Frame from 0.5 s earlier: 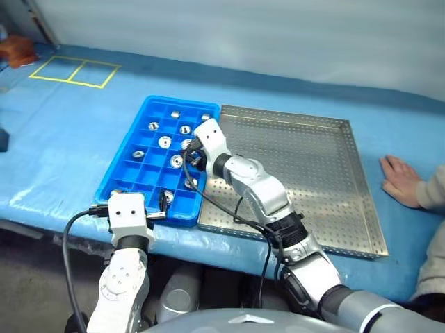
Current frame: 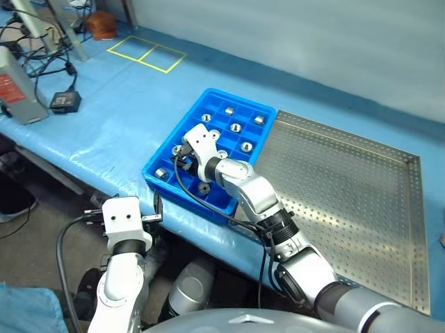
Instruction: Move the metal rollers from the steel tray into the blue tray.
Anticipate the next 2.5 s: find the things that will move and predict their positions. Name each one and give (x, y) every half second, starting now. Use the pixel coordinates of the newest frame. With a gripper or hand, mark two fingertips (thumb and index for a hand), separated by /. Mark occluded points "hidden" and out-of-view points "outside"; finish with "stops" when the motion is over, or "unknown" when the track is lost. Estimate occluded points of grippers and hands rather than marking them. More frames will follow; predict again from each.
metal roller: (188, 140) (193, 152) (199, 163) (180, 170) (125, 189) (114, 194)
left gripper: (116, 194)/(157, 190) (122, 186)/(162, 184) (127, 179)/(166, 179) (141, 164)/(178, 170) (169, 151)/(202, 162) (184, 157)/(212, 174)
right gripper: (183, 145)/(193, 137) (188, 157)/(198, 148) (189, 160)/(210, 144) (205, 151)/(231, 137) (244, 156)/(276, 148) (247, 176)/(279, 164)
human hand: (441, 239)/(444, 216) outside outside (421, 224)/(423, 194) (349, 164)/(344, 142) outside

